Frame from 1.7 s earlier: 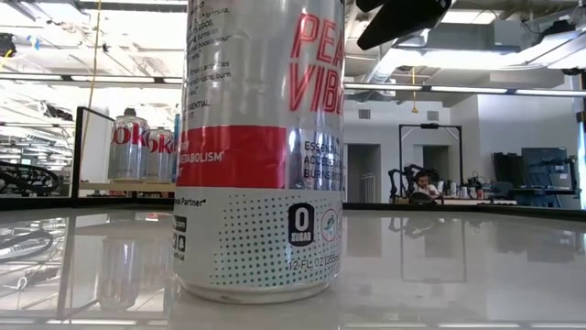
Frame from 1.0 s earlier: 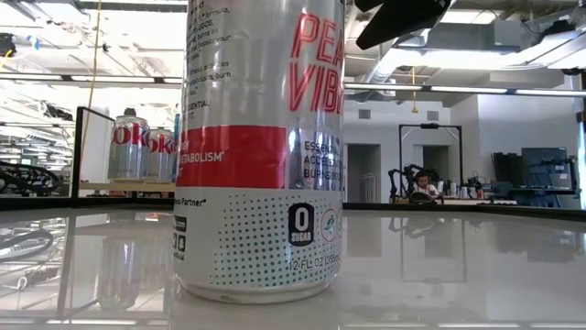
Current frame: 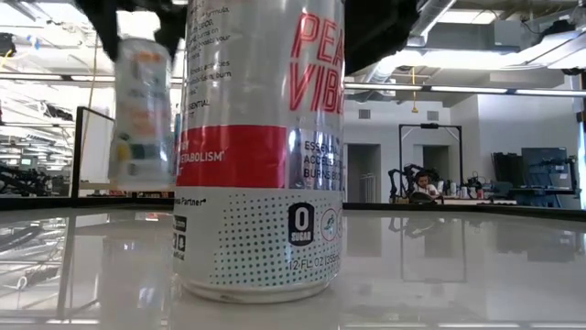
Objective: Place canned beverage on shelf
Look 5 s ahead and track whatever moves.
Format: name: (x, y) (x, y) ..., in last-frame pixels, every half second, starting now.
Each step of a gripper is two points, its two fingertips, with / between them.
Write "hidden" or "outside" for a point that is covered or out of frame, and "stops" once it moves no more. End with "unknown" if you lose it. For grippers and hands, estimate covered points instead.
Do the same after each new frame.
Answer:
Celsius can with yellow pineapple label: (143, 115) (155, 130) (166, 146) (171, 152) stops
robot's left gripper: (166, 71)/(125, 60) (189, 111)/(159, 101) (185, 120)/(149, 106) (138, 98)/(102, 79) (142, 19)/outside (118, 18)/outside (121, 30)/outside stops
robot's right gripper: (322, 62)/(335, 77) (312, 84)/(329, 91) (309, 83)/(326, 90) (298, 69)/(315, 82) (267, 35)/(287, 55) outside outside/(167, 8) (140, 9)/(175, 39) (149, 62)/(181, 80) (157, 81)/(189, 97) (161, 89)/(191, 104)

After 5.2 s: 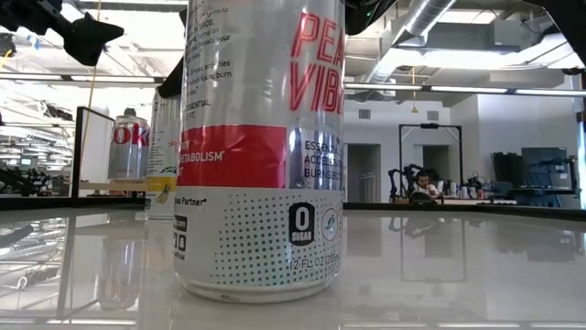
robot's right gripper: (164, 91)/(189, 104) (163, 68)/(187, 83) (197, 61)/(225, 70) (217, 78)/(243, 88) (230, 94)/(255, 101) (231, 104)/(255, 109) (230, 102)/(253, 107) (229, 103)/(251, 108) (228, 103)/(250, 108) (225, 102)/(250, 108) (224, 95)/(250, 101)

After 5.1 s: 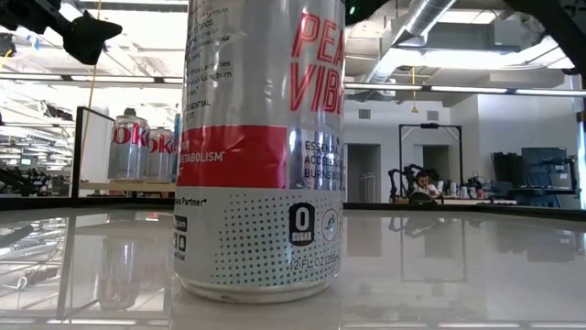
robot's right gripper: (224, 80)/(250, 87) (233, 81)/(248, 83) (241, 133)/(241, 133) (236, 128)/(236, 128) (234, 124)/(235, 124) (228, 112)/(229, 112) outside outside outside outside outside

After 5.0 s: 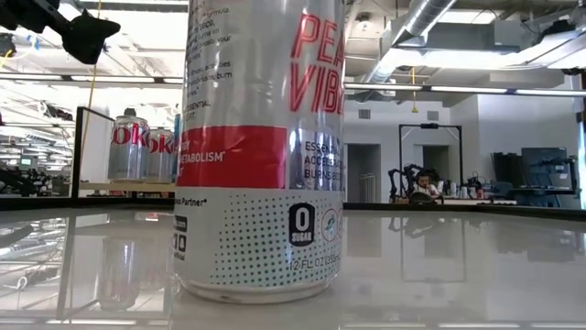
Celsius Peach Vibe can: (262, 138) (264, 137) (266, 129) (252, 107) (255, 126) (258, 145) (260, 157) (261, 156) (266, 156) (286, 158) (286, 139)
robot's right gripper: outside outside outside (244, 31)/(278, 56) (249, 110)/(281, 118) (242, 113)/(276, 123) (246, 119)/(273, 122) (250, 122)/(270, 121) (265, 125)/(294, 129) (283, 124)/(314, 127) (278, 117)/(308, 119)

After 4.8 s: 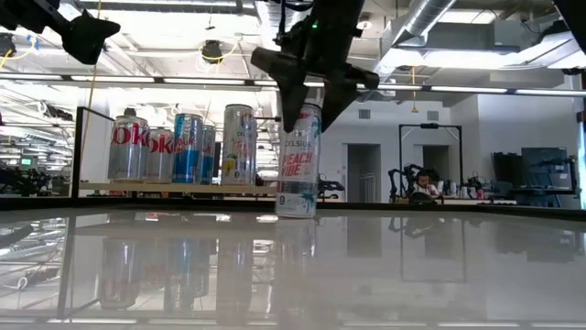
Celsius Peach Vibe can: (299, 159) (267, 109) (281, 115) (282, 129) (282, 142) (283, 150) stops
robot's right gripper: (289, 129)/(320, 129) (262, 79)/(291, 86) (276, 90)/(300, 95) (273, 101)/(296, 105) (277, 113)/(297, 115) (270, 131)/(291, 131) (271, 130)/(291, 131) (268, 129)/(289, 131) (268, 131)/(292, 132) (268, 118)/(291, 119) (273, 102)/(290, 102)

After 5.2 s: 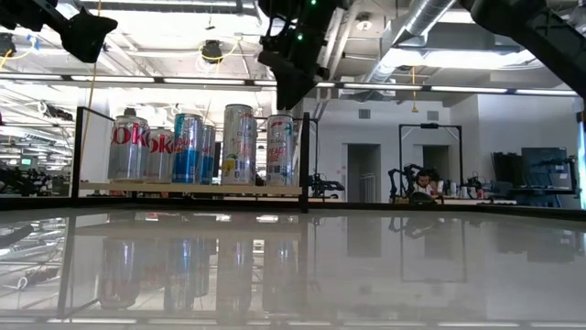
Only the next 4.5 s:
robot's right gripper: (278, 109)/(287, 109) (282, 125)/(282, 125) (280, 129)/(280, 129) (281, 129)/(281, 129) (274, 101)/(274, 101) outside outside outside outside outside

